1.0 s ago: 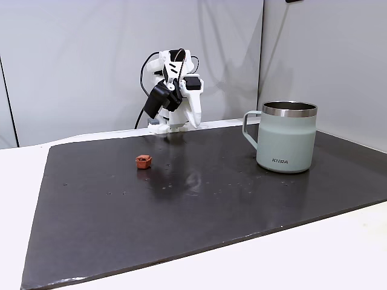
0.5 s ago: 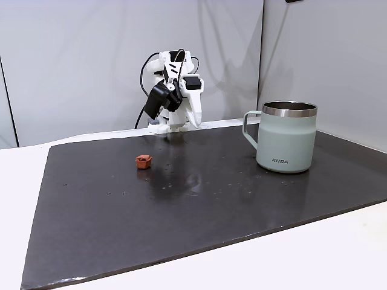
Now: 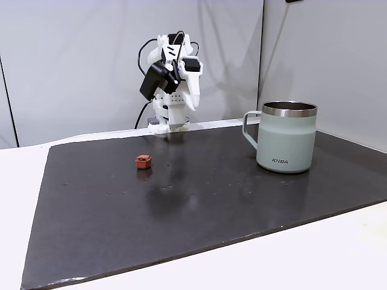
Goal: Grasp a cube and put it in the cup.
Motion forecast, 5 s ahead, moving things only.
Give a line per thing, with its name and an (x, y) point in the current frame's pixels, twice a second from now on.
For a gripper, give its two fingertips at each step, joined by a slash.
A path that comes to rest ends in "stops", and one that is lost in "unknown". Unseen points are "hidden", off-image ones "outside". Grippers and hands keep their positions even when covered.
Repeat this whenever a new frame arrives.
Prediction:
small red-orange cube: (143, 162) (143, 162) (143, 162) (143, 162) (143, 162) (143, 162) (143, 162) (144, 161) (145, 151) (149, 125) (164, 83)
white robot gripper: (197, 108)/(194, 111) (179, 109)/(178, 110) (161, 110)/(162, 109) (148, 116)/(150, 114) (143, 132)/(147, 128) (139, 148)/(144, 142) (138, 165)/(143, 155) (142, 167)/(145, 158) (144, 158)/(146, 150) (148, 131)/(150, 125) (163, 86)/(164, 83)

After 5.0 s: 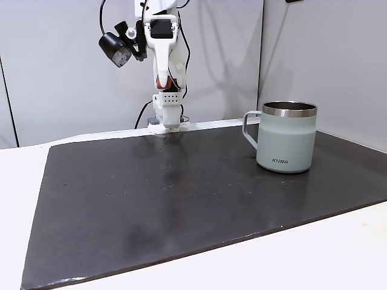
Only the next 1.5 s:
small red-orange cube: (164, 83) (208, 84) (253, 86) (288, 88)
white robot gripper: (163, 86)/(164, 83) (212, 87)/(207, 85) (260, 88)/(250, 88) (299, 89)/(284, 90)

